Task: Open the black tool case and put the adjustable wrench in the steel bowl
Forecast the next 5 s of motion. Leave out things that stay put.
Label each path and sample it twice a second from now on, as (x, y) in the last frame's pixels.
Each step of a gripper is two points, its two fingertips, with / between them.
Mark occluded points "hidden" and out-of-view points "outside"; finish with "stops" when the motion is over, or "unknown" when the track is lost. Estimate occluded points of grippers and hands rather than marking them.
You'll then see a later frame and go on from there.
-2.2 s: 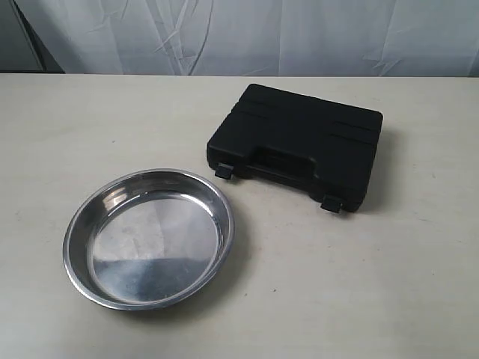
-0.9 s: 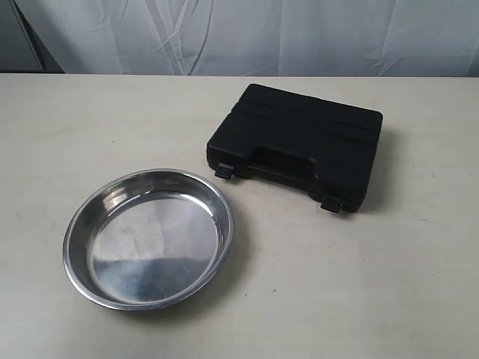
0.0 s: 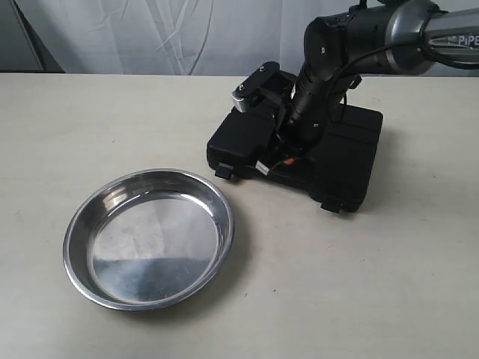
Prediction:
black tool case: (295, 147) (295, 147) (296, 146) (305, 151) (319, 161) (352, 150) (366, 139) (359, 151) (347, 171) stops
adjustable wrench with black handle: hidden hidden hidden hidden (327, 176) (346, 169) (352, 168) hidden hidden hidden hidden
robot's right gripper: (252, 135)/(252, 135) (241, 154)/(259, 134) (248, 157)/(256, 147) (251, 137)/(259, 127) (267, 107)/(275, 98) (325, 53)/(331, 45) (356, 13)/(357, 12) (382, 26)/(382, 26) (273, 141)/(290, 133) (262, 173)/(277, 162) (274, 165)/(274, 165)

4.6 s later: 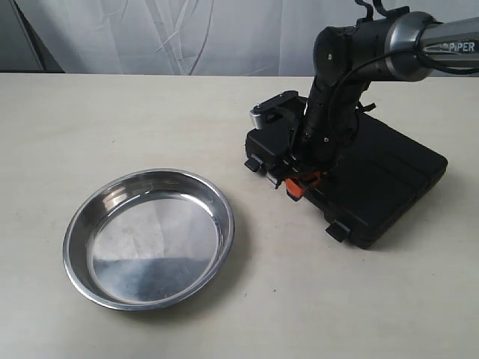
black tool case: (347, 171) (347, 171) (347, 171) (347, 171) (347, 171) (347, 171) (348, 168) (350, 160) (357, 150) (361, 171) (361, 171)
robot's right gripper: (262, 172)/(277, 161) (273, 165)/(273, 165) (270, 168)/(271, 168) (258, 175)/(274, 164) (264, 173)/(279, 163) (272, 171)/(287, 160) (273, 169)/(281, 163) (279, 129)/(287, 123) (350, 37)/(355, 32) (433, 5)/(433, 5) (274, 142)/(274, 142)

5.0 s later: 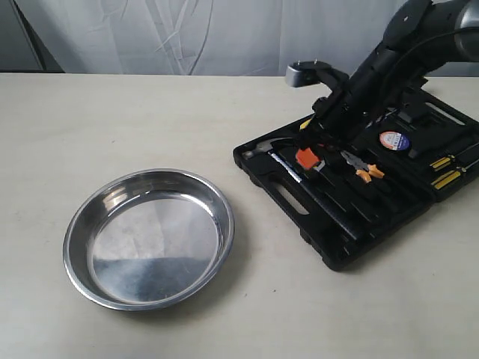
adjustable wrench with black handle: (339, 184) (339, 184) (339, 184) (339, 184) (339, 184) (339, 184) (339, 184) (335, 176) (249, 182) (165, 217) (160, 234)
robot's right gripper: (274, 142)/(274, 142) (308, 112)/(308, 112) (334, 149)/(334, 149) (282, 143)/(303, 132) (289, 150)/(302, 141) (288, 155)/(305, 146) (290, 168)/(305, 160) (290, 154)/(301, 149) (235, 126)/(247, 121) (99, 207)/(114, 195) (96, 208)/(114, 192)

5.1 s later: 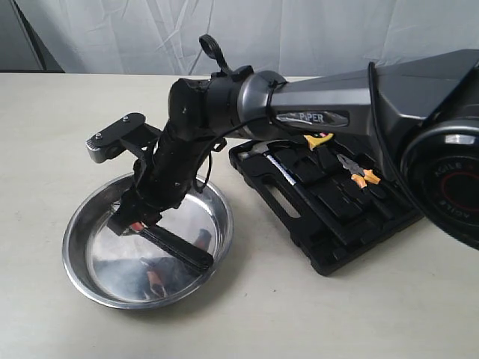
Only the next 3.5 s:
robot's right gripper: (92, 210)/(116, 188) (298, 84)/(309, 82) (436, 94)/(447, 96) (399, 97)/(402, 97) (425, 45)/(425, 45) (431, 19)/(431, 19) outside outside

